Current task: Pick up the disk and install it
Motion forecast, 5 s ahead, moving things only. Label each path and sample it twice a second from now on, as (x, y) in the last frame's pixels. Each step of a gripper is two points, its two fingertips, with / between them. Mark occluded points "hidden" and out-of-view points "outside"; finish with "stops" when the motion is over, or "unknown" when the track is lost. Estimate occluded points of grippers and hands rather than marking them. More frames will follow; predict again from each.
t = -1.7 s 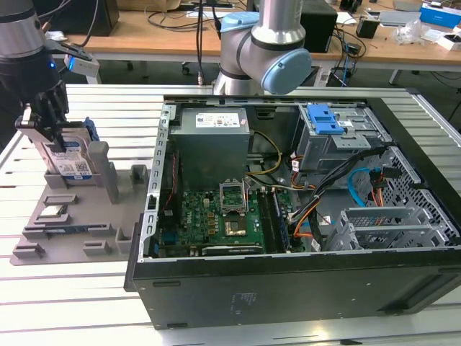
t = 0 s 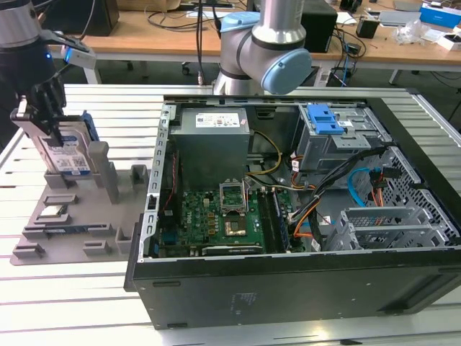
hard disk in blue caddy: (63, 147) (62, 144) (60, 140) (59, 137) (57, 133) (53, 126) (50, 118) (47, 111) (44, 103) (41, 97) (37, 89)
gripper: (53, 137)/(48, 147) (51, 132)/(45, 142) (49, 129)/(43, 138) (47, 125)/(42, 135) (44, 120)/(38, 129) (40, 112)/(34, 122) (37, 106)/(31, 115) (33, 98)/(26, 107) (29, 90)/(22, 99) (25, 83)/(18, 92) (21, 74)/(13, 83)

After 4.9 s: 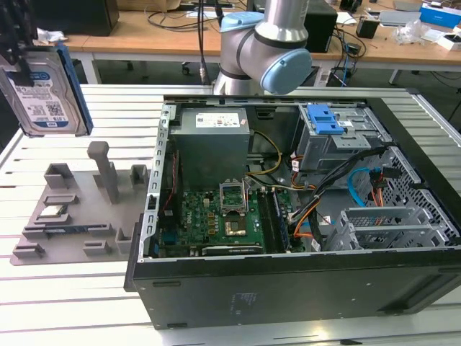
hard disk in blue caddy: (39, 92) (34, 81) (29, 71) (25, 60) (20, 50) (16, 40) (12, 30) (7, 20) (7, 15) (10, 12) (13, 10)
gripper: (22, 76)/(14, 85) (18, 68)/(10, 76) (12, 56)/(3, 64) (6, 44)/outside outside outside outside outside outside outside outside

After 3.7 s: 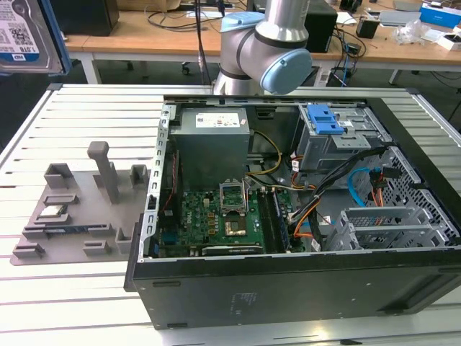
hard disk in blue caddy: (6, 16) (9, 14) (12, 12) (14, 9) (17, 7) (22, 2) hidden hidden hidden hidden hidden

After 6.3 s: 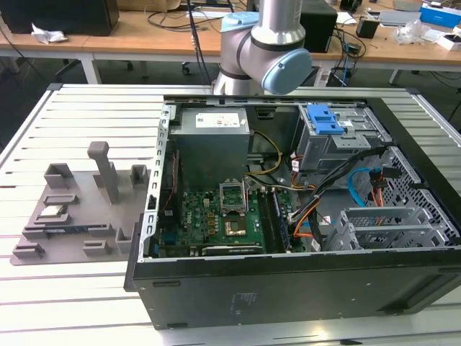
hard disk in blue caddy: hidden hidden hidden hidden hidden hidden hidden hidden (148, 0) (160, 2) (175, 5)

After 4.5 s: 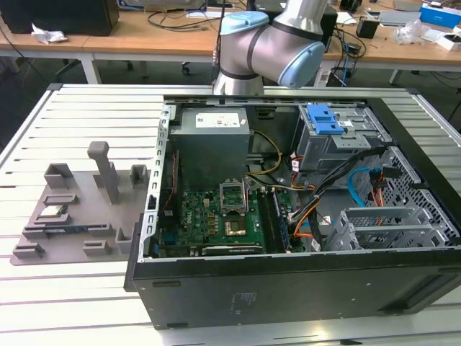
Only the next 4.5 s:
hard disk in blue caddy: (160, 2) (175, 5) (186, 7) (196, 9) (204, 10) (212, 11) (218, 12) (225, 13) (231, 15) (237, 17)

